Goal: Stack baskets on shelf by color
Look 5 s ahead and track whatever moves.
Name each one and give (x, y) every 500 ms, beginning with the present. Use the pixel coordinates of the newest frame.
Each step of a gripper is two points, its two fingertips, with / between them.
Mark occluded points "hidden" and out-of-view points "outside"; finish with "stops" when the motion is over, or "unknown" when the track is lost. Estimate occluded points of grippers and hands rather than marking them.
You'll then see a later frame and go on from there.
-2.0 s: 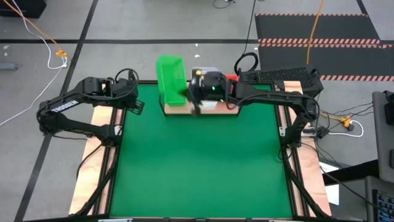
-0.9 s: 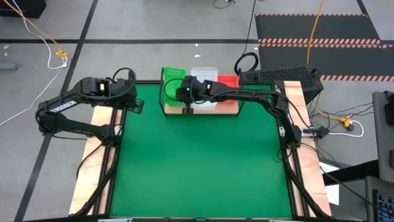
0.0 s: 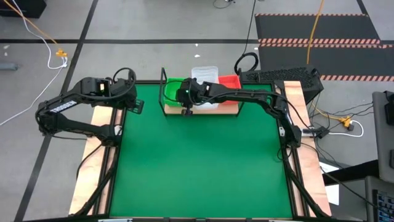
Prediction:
robot's left gripper: (130, 102)/(135, 104) (130, 100)/(135, 102) (148, 93)/(152, 96) (156, 100)/(161, 103) (157, 100)/(161, 103) (158, 97)/(162, 100) (158, 98)/(162, 101) (155, 85)/(159, 89) (152, 76)/(155, 80) (161, 91)/(161, 91) (159, 79)/(159, 79)
robot's right gripper: (179, 100)/(180, 97) (179, 87)/(181, 82) (226, 84)/(228, 82) (250, 84)/(250, 84) (249, 93)/(249, 93) (239, 94)/(239, 94) (240, 93)/(240, 93) (256, 78)/(256, 78) (233, 88)/(233, 88) (237, 112)/(237, 112) (200, 95)/(200, 95)

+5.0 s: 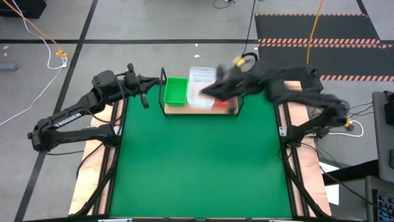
robot's left gripper: (159, 79)/(159, 79) (151, 86)/(151, 86) (150, 86)/(150, 86) (149, 88)/(149, 88) (161, 104)/(161, 104) (159, 116)/(159, 116) (156, 127)/(156, 127) (155, 122)/(155, 123) (154, 129)/(154, 130) stops
robot's right gripper: (200, 95)/(200, 95) (253, 92)/(253, 92) (206, 105)/(206, 105) (221, 91)/(221, 91) (245, 107)/(245, 107) (246, 119)/(246, 119) (247, 125)/(247, 125) (252, 127)/(252, 127) (252, 124)/(252, 124) (241, 134)/(241, 134) (246, 134)/(246, 134)

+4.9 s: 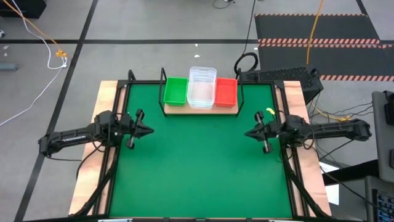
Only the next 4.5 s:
robot's right gripper: (243, 136)/(243, 136) (246, 136)/(246, 136) (246, 128)/(246, 128) stops

